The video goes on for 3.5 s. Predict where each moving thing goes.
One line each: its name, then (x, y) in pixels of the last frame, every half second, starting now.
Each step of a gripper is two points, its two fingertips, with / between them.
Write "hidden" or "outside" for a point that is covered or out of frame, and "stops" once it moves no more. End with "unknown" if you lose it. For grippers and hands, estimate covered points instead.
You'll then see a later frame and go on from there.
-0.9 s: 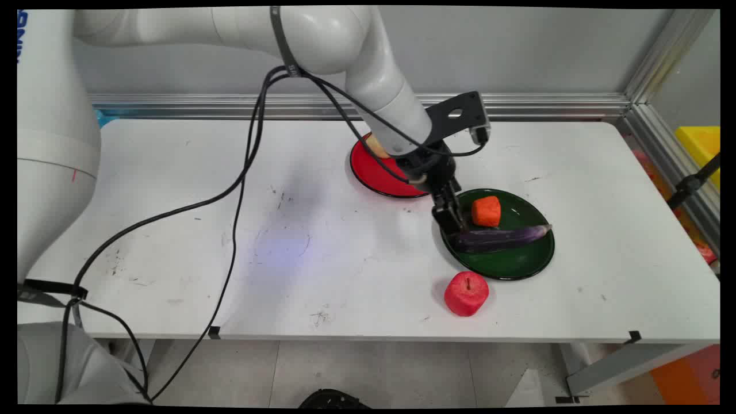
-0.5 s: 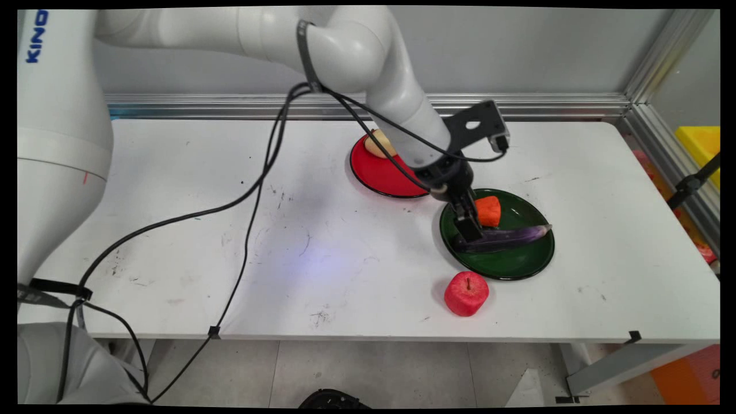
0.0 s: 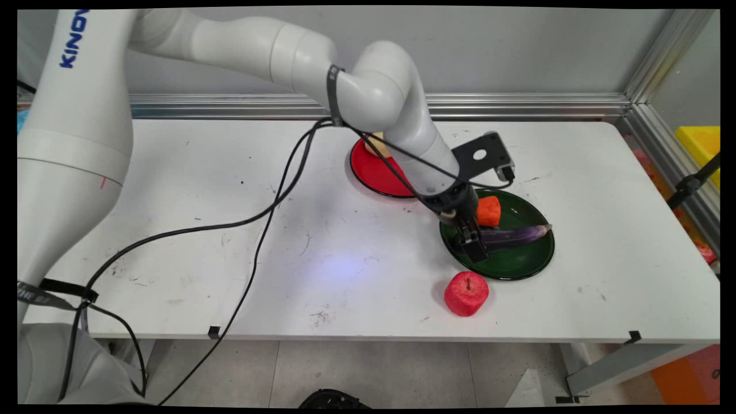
purple eggplant: (498, 239) (498, 239) (503, 232) (506, 222) (480, 209) (420, 208) (378, 213) (361, 213)
robot gripper: (476, 261)/(484, 247) (475, 265)/(480, 242) (477, 253)/(480, 233) (475, 238)/(478, 221) (444, 224)/(448, 208) (384, 221)/(391, 205) (344, 224)/(351, 208) (328, 224)/(336, 208)

